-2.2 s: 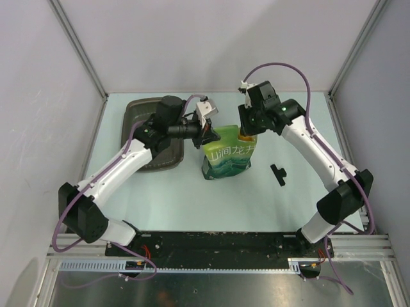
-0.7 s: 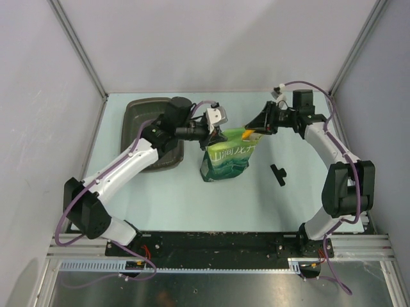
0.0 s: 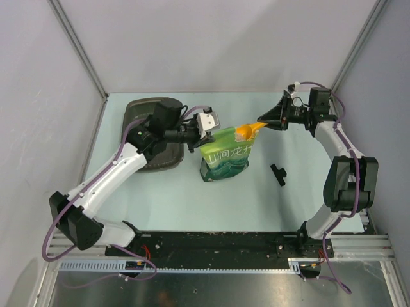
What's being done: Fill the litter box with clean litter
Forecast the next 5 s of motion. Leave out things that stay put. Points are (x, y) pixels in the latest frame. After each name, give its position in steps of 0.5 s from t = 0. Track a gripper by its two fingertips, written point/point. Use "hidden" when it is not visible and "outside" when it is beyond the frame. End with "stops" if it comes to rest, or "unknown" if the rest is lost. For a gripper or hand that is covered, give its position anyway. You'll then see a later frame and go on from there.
orange plastic scoop: (249, 130) (252, 129) (256, 128) (260, 127) (264, 125) (265, 120) (252, 113) (216, 115) (177, 122) (170, 120) (173, 119)
robot's left gripper: (215, 139)/(215, 139) (217, 136)/(217, 136) (219, 134)/(219, 134) (220, 133)/(220, 133) (220, 132)/(220, 132) (221, 132)/(221, 132) (220, 142)/(220, 142) (220, 147)/(220, 147) (218, 156)/(218, 156) (217, 158)/(217, 158) (216, 160)/(216, 160)
robot's right gripper: (258, 120)/(258, 123) (263, 117)/(263, 121) (268, 118)/(268, 121) (274, 117)/(273, 121) (280, 116)/(280, 119) (282, 108)/(281, 112) (272, 102)/(271, 105) (225, 100)/(225, 104) (179, 118)/(181, 121) (181, 109)/(183, 111) (181, 112)/(184, 112)

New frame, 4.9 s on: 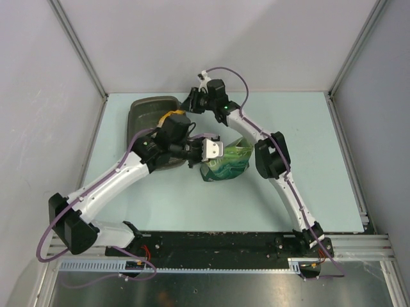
dark gray litter box: (158, 133) (167, 131) (175, 129) stops
orange plastic scoop: (170, 118) (185, 110) (201, 92) (257, 98) (253, 120) (256, 124) (253, 131) (247, 138) (239, 145) (233, 148) (234, 147)
robot's left gripper: (217, 159)/(217, 159) (216, 160)/(216, 160) (217, 156)/(217, 156) (219, 143)/(219, 143) (217, 139)/(217, 139) (217, 139)/(217, 139) (218, 139)/(218, 139) (219, 139)/(219, 139) (221, 139)/(221, 139) (225, 143)/(225, 143) (219, 143)/(219, 143)
robot's right gripper: (179, 109)/(182, 109) (192, 106)/(195, 105) (211, 80)/(214, 79) (266, 86)/(269, 85) (262, 108)/(265, 105) (262, 113)/(265, 109) (255, 122)/(257, 117) (249, 128)/(253, 127) (242, 138)/(247, 137) (238, 142)/(241, 142) (246, 139)/(248, 140)

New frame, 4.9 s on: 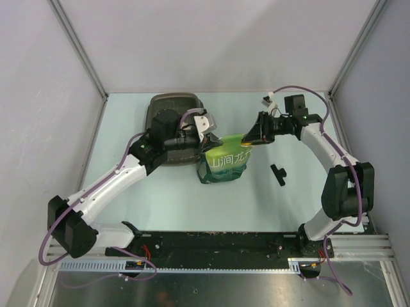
orange plastic scoop: (233, 148) (239, 143) (243, 139) (245, 139) (247, 139) (248, 138) (249, 134) (249, 133) (250, 130) (246, 125) (232, 118)
robot's left gripper: (223, 143)/(223, 143) (209, 148)/(209, 148) (205, 148)/(205, 148) (204, 148)/(204, 148) (204, 148)/(204, 148) (205, 148)/(205, 148) (204, 148)/(204, 148) (204, 147)/(204, 147) (203, 148)/(203, 148) (202, 149)/(202, 149) (200, 153)/(200, 153)
robot's right gripper: (243, 141)/(245, 142) (248, 135)/(249, 137) (253, 128)/(254, 130) (257, 126)/(258, 129) (259, 127)/(260, 129) (261, 125)/(262, 128) (264, 121)/(265, 124) (266, 120)/(267, 123) (268, 118)/(268, 121) (263, 113)/(262, 117) (247, 106)/(246, 109)

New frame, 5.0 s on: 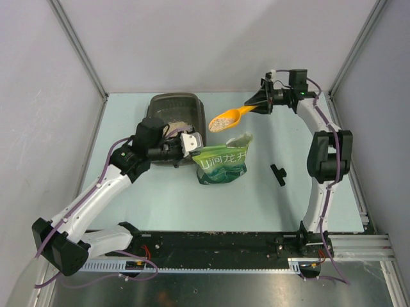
orange plastic scoop: (231, 118) (192, 121) (187, 123) (184, 124) (187, 122) (192, 115) (193, 97) (209, 92) (236, 105) (249, 116) (251, 121)
robot's left gripper: (200, 153)/(200, 153) (197, 155)/(197, 155) (196, 155)/(196, 155) (196, 157)/(196, 157) (196, 158)/(196, 158) (197, 160)/(197, 160) (197, 160)/(197, 160) (197, 161)/(197, 161) (198, 154)/(198, 154) (200, 147)/(200, 147) (200, 143)/(200, 143)
robot's right gripper: (244, 105)/(244, 109) (204, 109)/(205, 112) (194, 115)/(196, 117) (192, 115)/(195, 116) (195, 114)/(197, 115) (203, 105)/(206, 105) (196, 90)/(199, 89) (217, 79)/(220, 78) (259, 86)/(261, 84) (266, 102)/(268, 99) (267, 110)/(269, 106)

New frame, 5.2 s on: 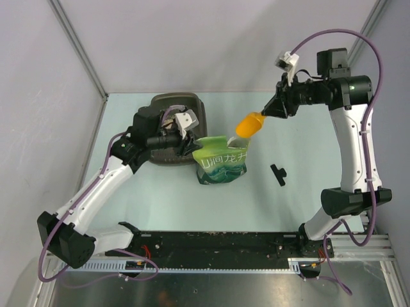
orange plastic scoop: (252, 123) (248, 126) (246, 126) (248, 130) (243, 139) (242, 144) (234, 149) (227, 155) (239, 148) (245, 145) (249, 145)
robot's left gripper: (199, 138)/(203, 145) (208, 140)/(211, 150) (213, 144)/(213, 144) (210, 138)/(210, 138) (211, 141)/(211, 141) (214, 145)/(214, 145) (217, 148)/(217, 148) (217, 148)/(217, 148) (212, 151)/(212, 151) stops
robot's right gripper: (262, 113)/(264, 109) (256, 116)/(258, 112) (252, 119)/(254, 114) (257, 122)/(258, 117) (247, 131)/(249, 127) (248, 137)/(253, 136) (239, 154)/(244, 152) (234, 150)/(236, 151) (254, 139)/(254, 141) (263, 137)/(263, 139) (268, 140)/(268, 141)

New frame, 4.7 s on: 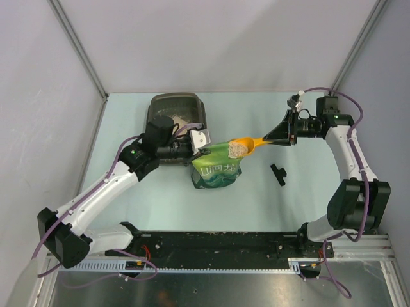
orange plastic scoop: (247, 145) (250, 145) (249, 144) (248, 142) (247, 139) (245, 136) (241, 134) (234, 131) (220, 124) (197, 120) (179, 114)
robot's left gripper: (211, 151)/(211, 151) (210, 150)/(210, 150) (209, 149)/(209, 149) (207, 147)/(207, 147) (206, 146)/(206, 146) (203, 146)/(203, 146) (200, 147)/(200, 147) (198, 149)/(198, 149) (196, 152)/(196, 152) (194, 155)/(194, 155) (194, 160)/(194, 160)
robot's right gripper: (264, 139)/(264, 141) (268, 139)/(268, 141) (269, 138)/(269, 141) (268, 136)/(268, 138) (268, 133)/(268, 136) (266, 130)/(265, 133) (260, 128)/(259, 131) (253, 122)/(252, 126) (236, 118)/(236, 121) (210, 105)/(210, 107) (194, 106)/(196, 107)

